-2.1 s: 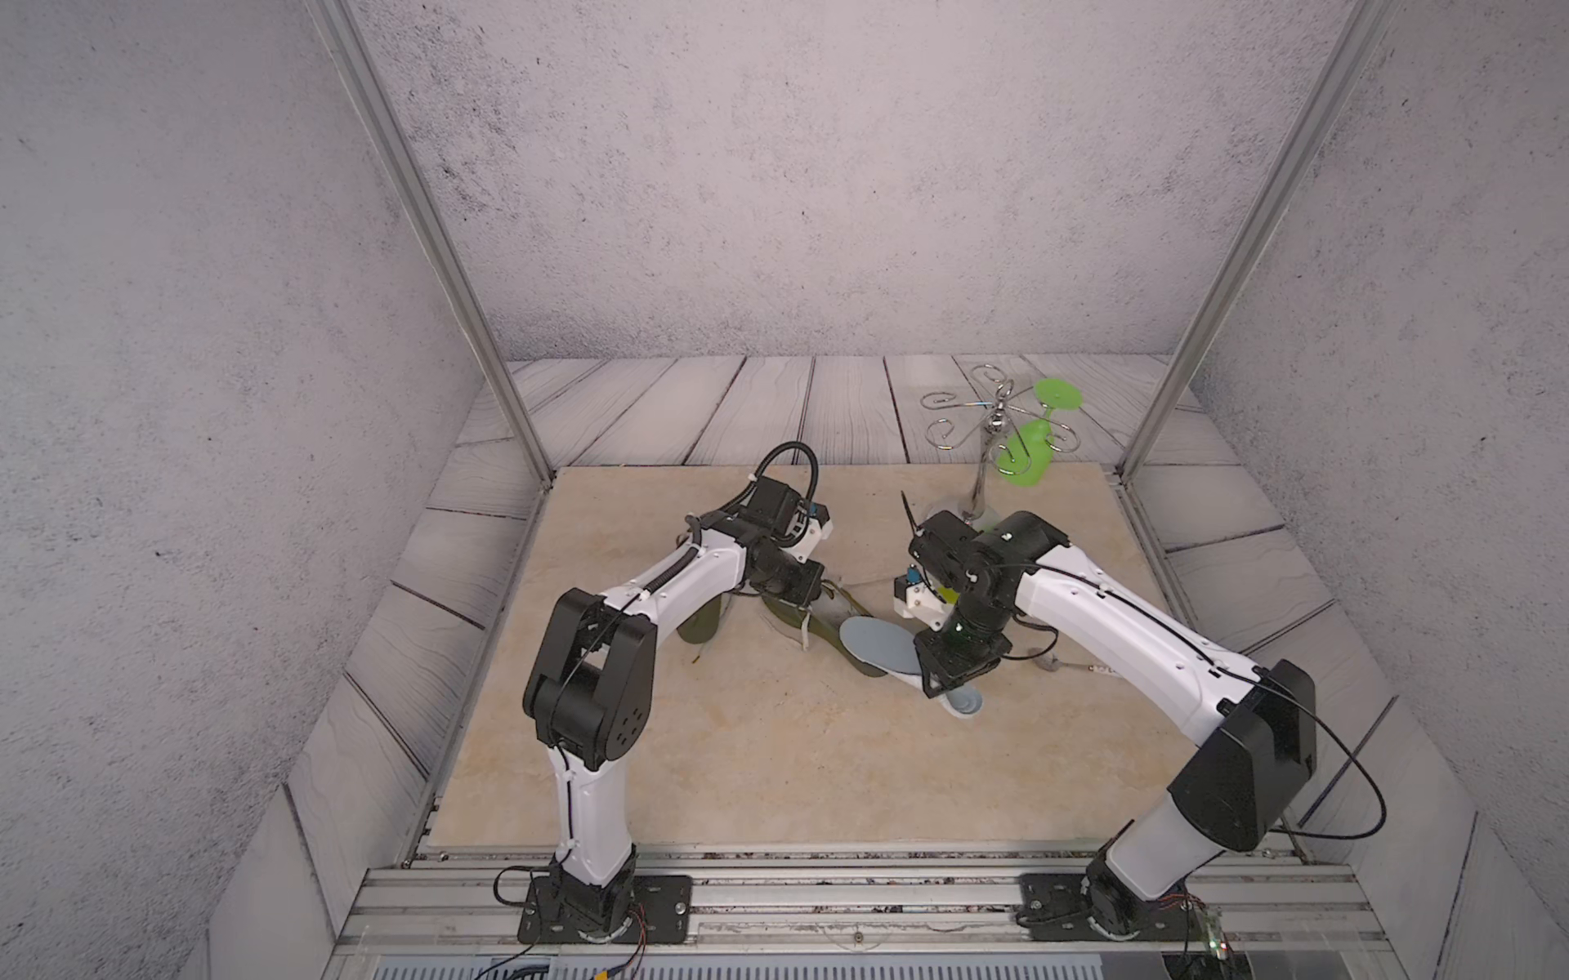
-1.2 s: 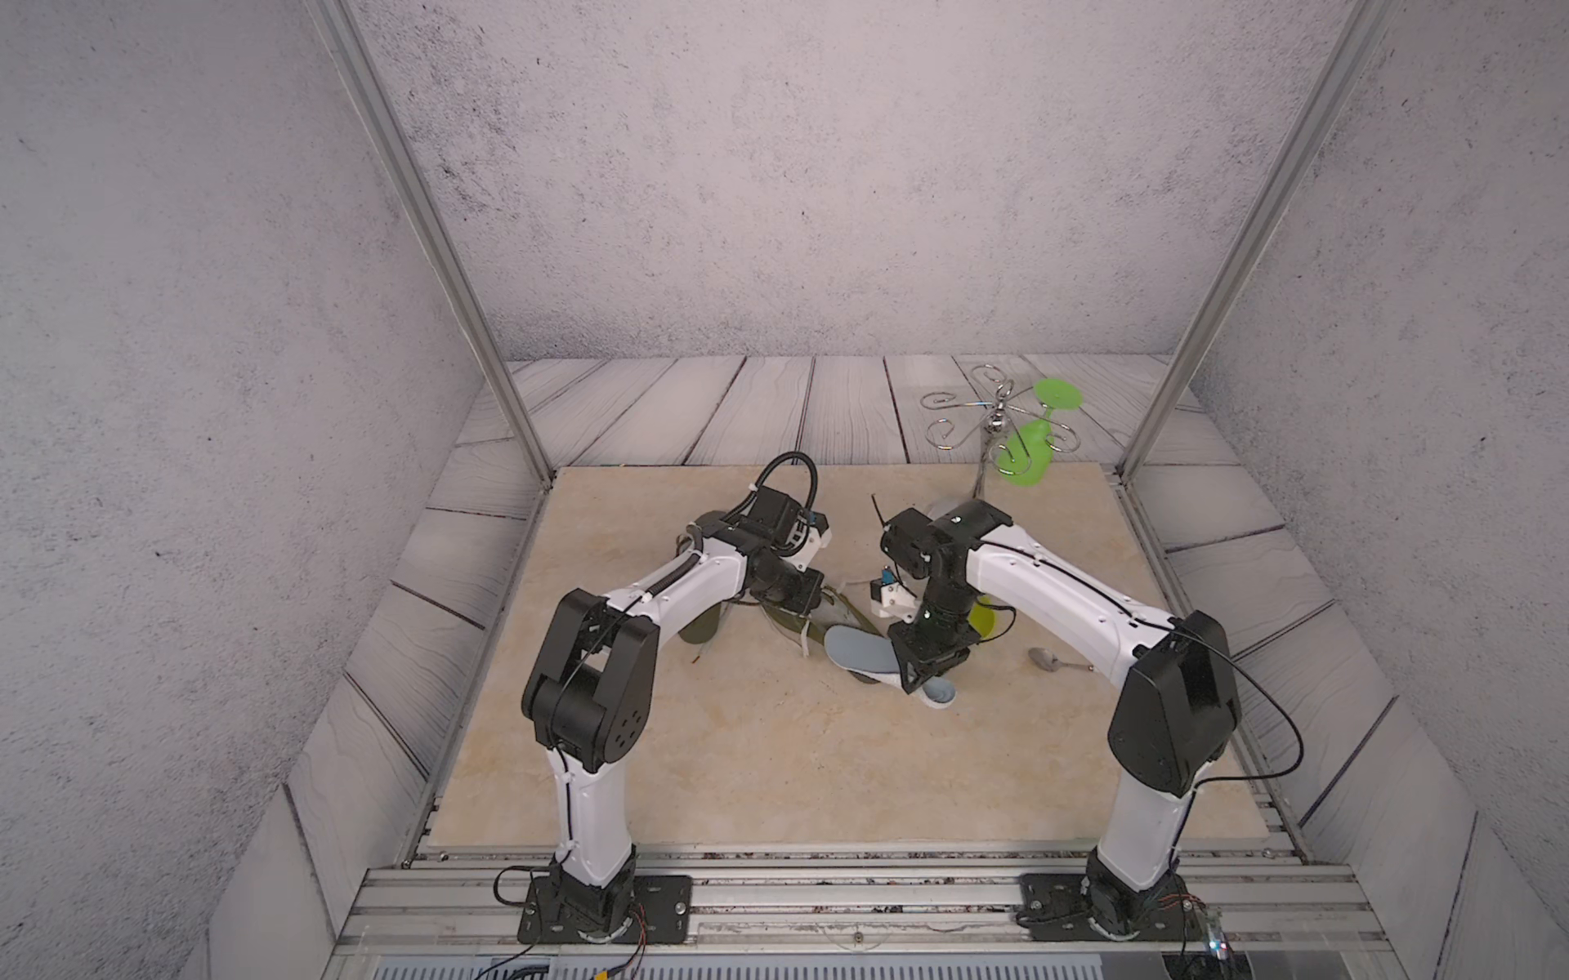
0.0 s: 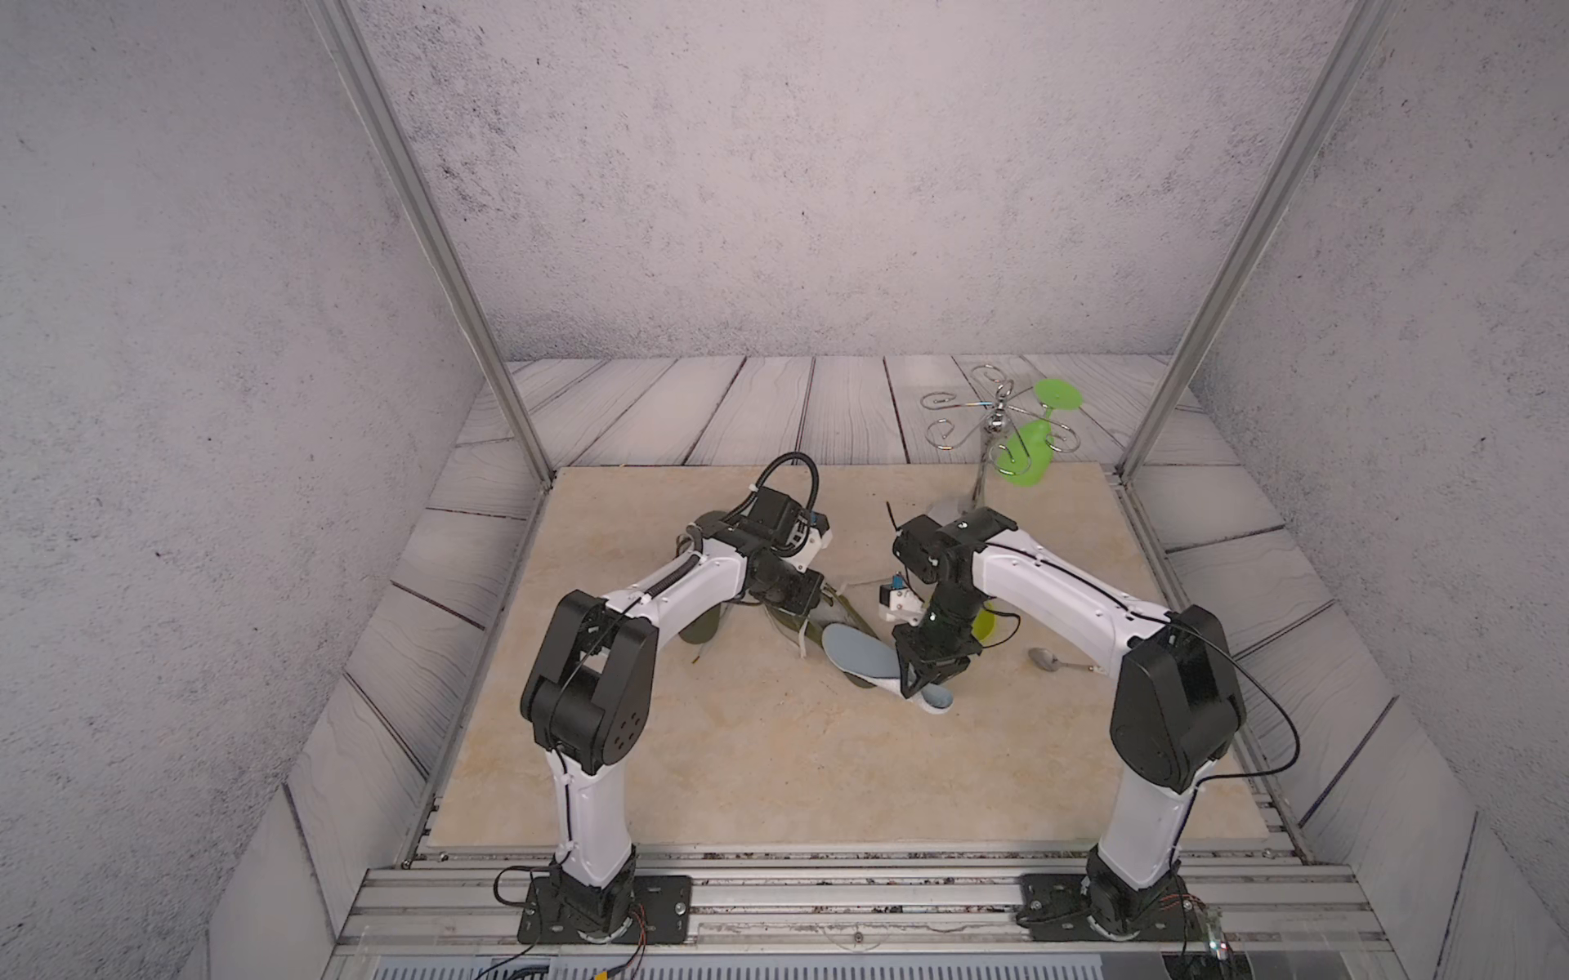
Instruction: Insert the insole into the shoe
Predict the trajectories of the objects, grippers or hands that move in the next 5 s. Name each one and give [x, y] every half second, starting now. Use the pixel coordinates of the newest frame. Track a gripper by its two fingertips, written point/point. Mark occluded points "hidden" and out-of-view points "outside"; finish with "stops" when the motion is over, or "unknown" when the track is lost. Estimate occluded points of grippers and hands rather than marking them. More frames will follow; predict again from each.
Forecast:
light blue insole: [885, 666] [880, 664] [881, 662] [882, 660] [880, 654] [877, 645] [876, 639] [878, 634] [871, 622] [862, 616] [854, 611]
robot's right gripper: [906, 694]/[921, 690] [899, 691]/[914, 689] [896, 678]/[911, 677] [899, 685]/[913, 684] [899, 676]/[914, 676] [894, 664]/[907, 663] [902, 662]/[915, 659] [896, 656]/[909, 651] [889, 649]/[899, 643] [873, 635]/[882, 628] [862, 627]/[870, 620]

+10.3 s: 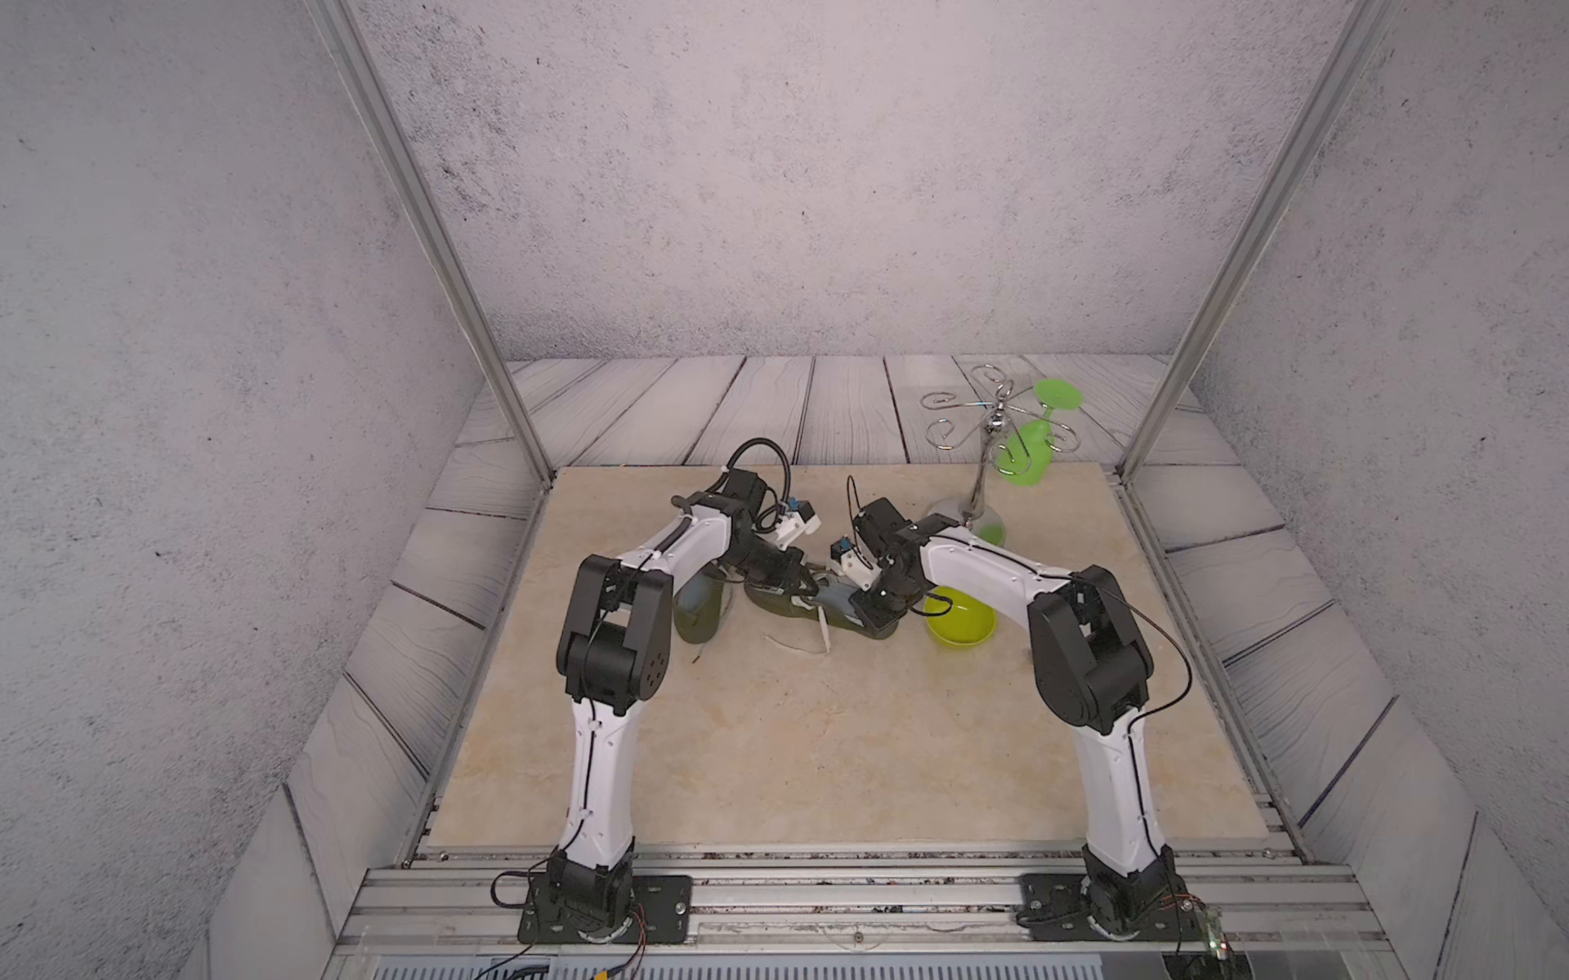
robot's left gripper: [817, 593]/[817, 593] [815, 593]/[816, 593] [793, 562]/[809, 561] [786, 602]/[813, 588] [812, 596]/[835, 577] [817, 608]/[836, 585] [828, 598]/[830, 594] [827, 604]/[828, 603] [837, 607]/[838, 607] [840, 622]/[841, 621] [848, 623]/[848, 623]

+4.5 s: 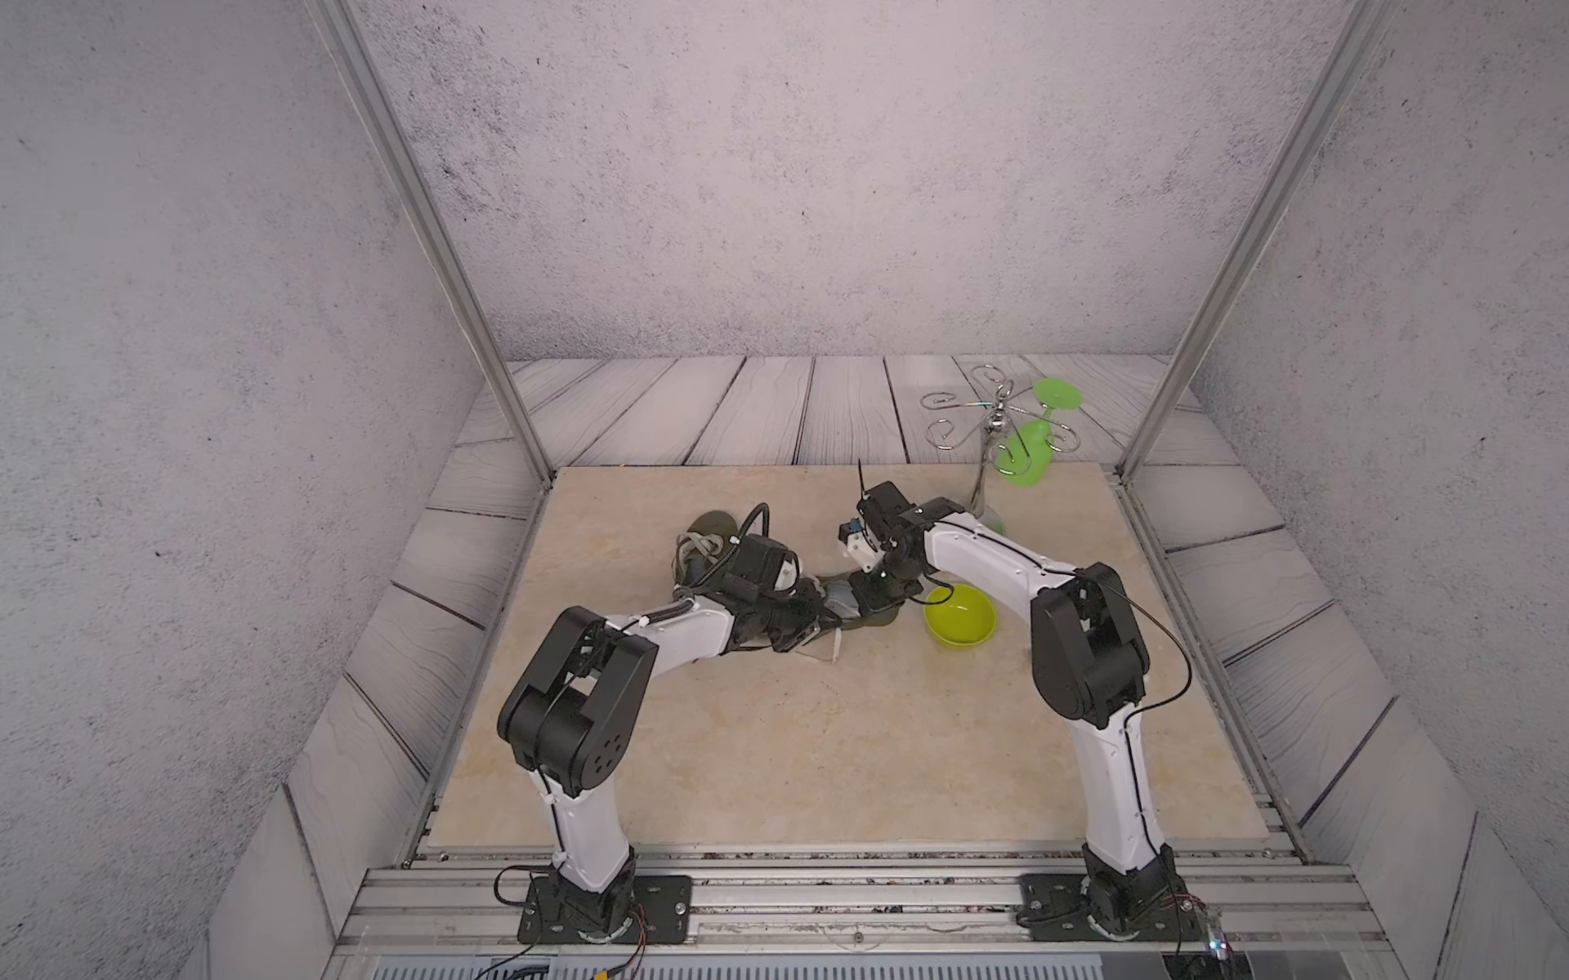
robot's left gripper: [841, 623]/[841, 622] [847, 624]/[847, 624] [820, 619]/[821, 619] [819, 616]/[820, 616] [820, 617]/[820, 616] [815, 607]/[816, 607] [799, 597]/[800, 597] [787, 586]/[799, 587] [742, 555]/[769, 551] [730, 569]/[757, 564] [731, 565]/[759, 560]

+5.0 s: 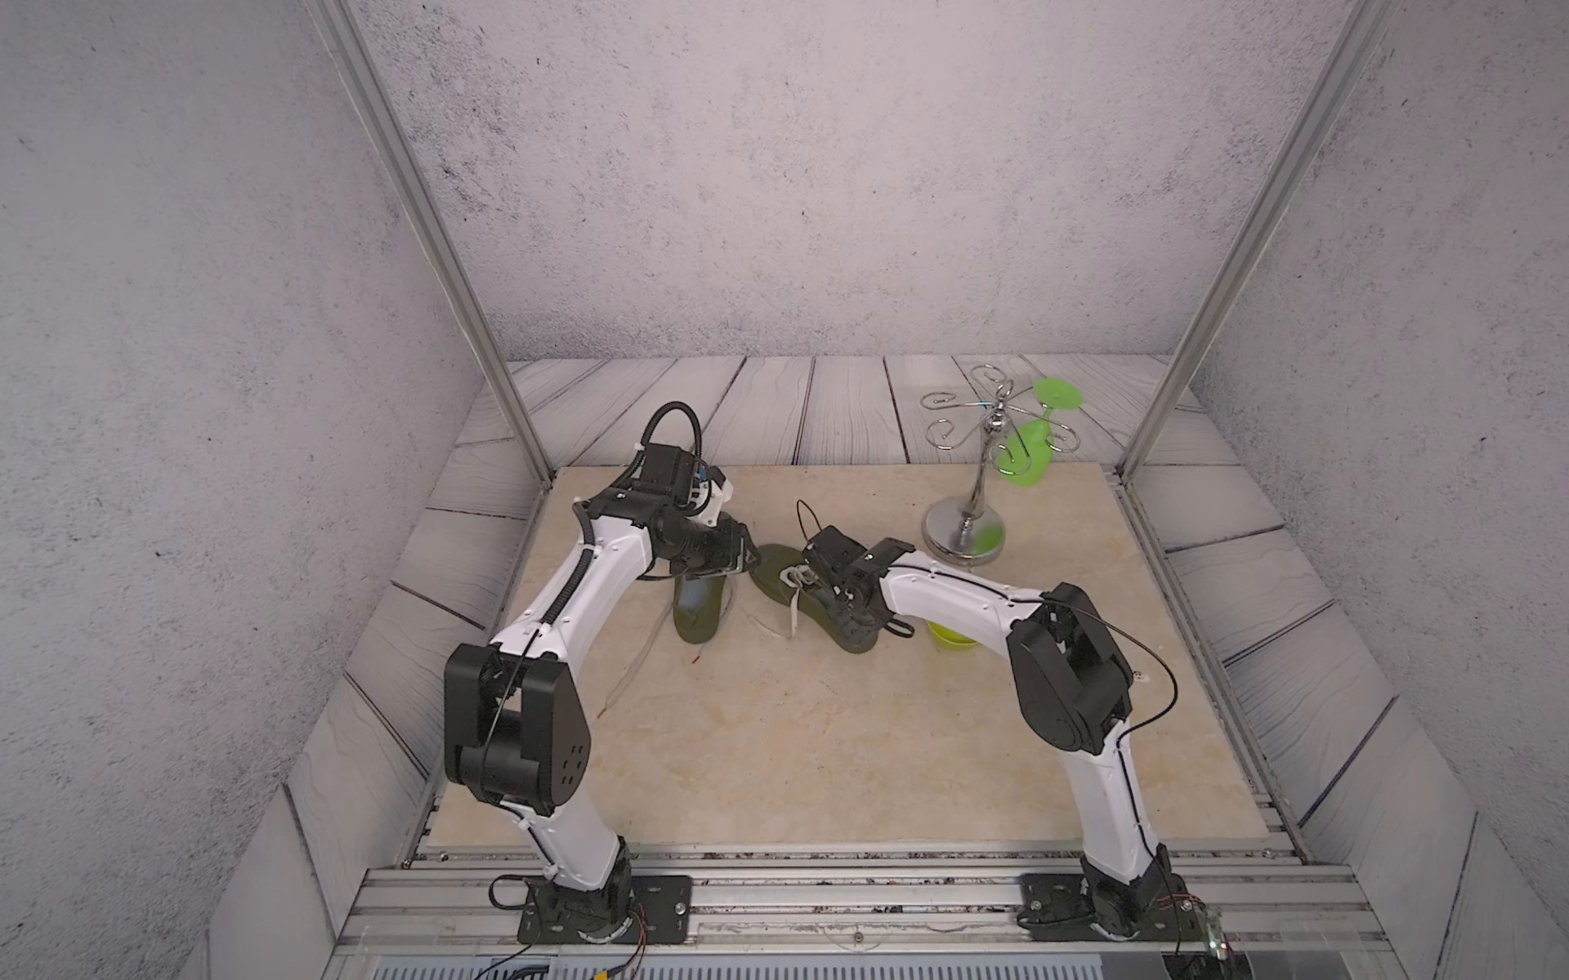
light blue insole: [816, 598] [802, 595] [787, 595] [787, 595] [787, 595] [783, 594] [776, 590] [767, 586] [762, 586] [750, 571] [749, 568]
olive green laced shoe: [811, 598] [797, 595] [782, 595] [782, 595] [782, 595] [778, 594] [772, 590] [765, 586] [760, 586] [748, 571] [746, 566]
robot's left gripper: [731, 565]/[759, 560] [728, 593]/[756, 588] [726, 612]/[754, 606] [728, 611]/[757, 605] [692, 609]/[723, 600] [650, 610]/[680, 597] [639, 607]/[668, 592] [617, 554]/[639, 534] [621, 544]/[649, 513] [644, 553]/[674, 519] [670, 553]/[700, 520]
robot's right gripper: [868, 617]/[869, 616] [848, 615]/[848, 615] [817, 610]/[833, 610] [828, 620]/[848, 614] [837, 654]/[864, 641] [821, 653]/[845, 635] [792, 641]/[816, 625] [810, 657]/[835, 640] [795, 643]/[820, 627] [773, 625]/[798, 609] [771, 632]/[795, 616]

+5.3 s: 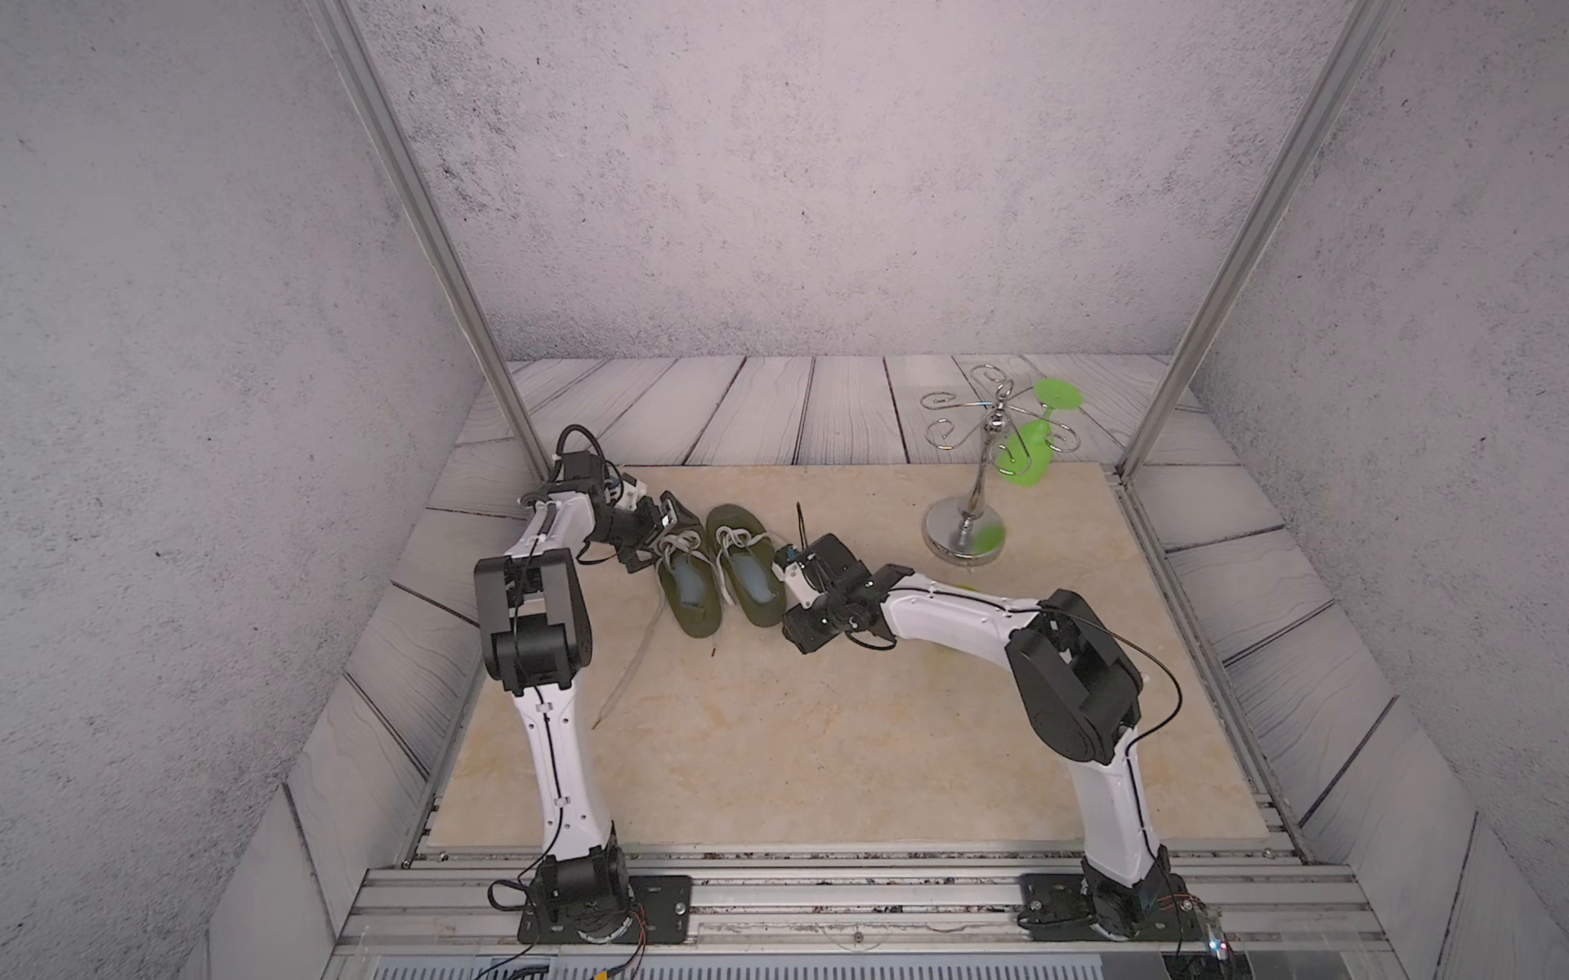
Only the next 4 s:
robot's left gripper: [666, 554]/[697, 522] [637, 551]/[665, 514] [653, 557]/[681, 521] [676, 554]/[704, 520] [634, 519]/[675, 495] [573, 568]/[634, 555] [571, 606]/[632, 595] [603, 603]/[661, 599] [602, 602]/[661, 598]
robot's right gripper: [785, 634]/[810, 617] [790, 621]/[815, 604] [794, 606]/[821, 588] [801, 606]/[828, 588] [862, 588]/[917, 561] [966, 583]/[1030, 573] [1043, 585]/[1111, 594] [1048, 602]/[1111, 615] [1041, 592]/[1104, 603]

